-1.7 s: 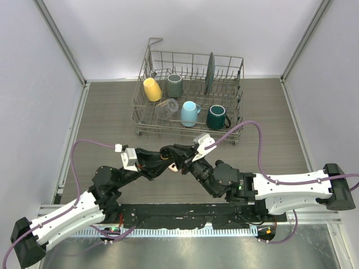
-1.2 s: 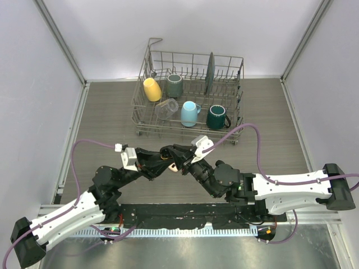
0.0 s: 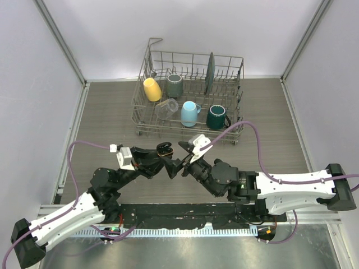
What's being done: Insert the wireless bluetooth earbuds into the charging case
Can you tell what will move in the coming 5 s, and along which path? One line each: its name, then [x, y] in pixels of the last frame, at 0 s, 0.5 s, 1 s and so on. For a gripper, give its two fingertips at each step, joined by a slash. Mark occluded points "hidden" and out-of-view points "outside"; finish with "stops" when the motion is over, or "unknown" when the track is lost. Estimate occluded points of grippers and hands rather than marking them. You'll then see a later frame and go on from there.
black charging case: [164, 149] [162, 148] [160, 148] [158, 149] [156, 149] stops
black earbud: [167, 150] [164, 149] [163, 149] [160, 149] [158, 149] stops
robot's left gripper: [169, 150]/[171, 155] [166, 149]/[169, 154] [165, 149]/[168, 154] [162, 149]/[165, 154] [160, 150]/[163, 154] stops
robot's right gripper: [161, 156]/[178, 142] [195, 132]/[214, 129] [198, 140]/[217, 142] [192, 148]/[210, 153] [188, 159]/[202, 165] [196, 160]/[204, 166] [192, 162]/[200, 166] stops

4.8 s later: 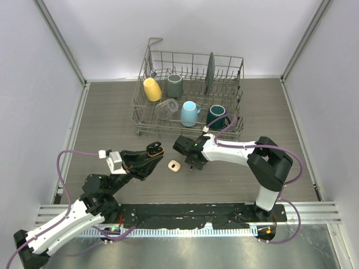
robot's right gripper: [193, 162]/[198, 165] [193, 162]/[198, 165] [194, 163]/[197, 164] [194, 163]/[197, 164] [198, 164]/[201, 165] [197, 172]/[200, 173] [196, 173]/[199, 173] stops

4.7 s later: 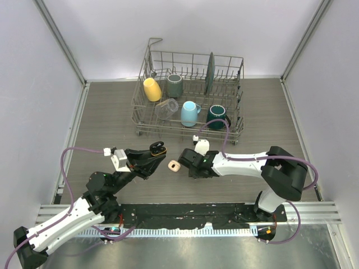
robot's right gripper: [194, 172]/[199, 172] [195, 172]/[199, 172] [195, 166]/[199, 166] [199, 143]/[202, 143] [175, 138]/[178, 137] [165, 142]/[168, 140] [162, 145]/[165, 143] stops

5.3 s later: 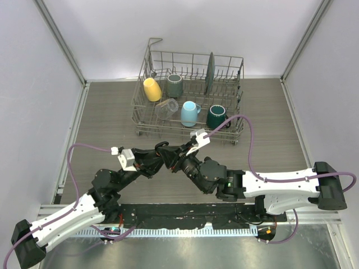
black charging case: [162, 149] [163, 149] [166, 151] [168, 152] [172, 155] [173, 157] [174, 162] [172, 177] [170, 182] [174, 182] [175, 182]
robot's left gripper: [166, 149]/[169, 154] [166, 150]/[169, 154] [166, 150]/[169, 154] [169, 153]/[171, 157] [175, 156]/[177, 161] [175, 155]/[178, 159] [175, 161]/[177, 164] [173, 180]/[176, 180] [171, 184]/[174, 183] [175, 183]/[178, 183] [168, 183]/[176, 181]
robot's right gripper: [160, 147]/[163, 146] [157, 147]/[167, 144] [159, 144]/[168, 140] [178, 123]/[191, 124] [168, 141]/[180, 140] [170, 150]/[181, 148] [196, 145]/[207, 148] [204, 148]/[215, 152] stops

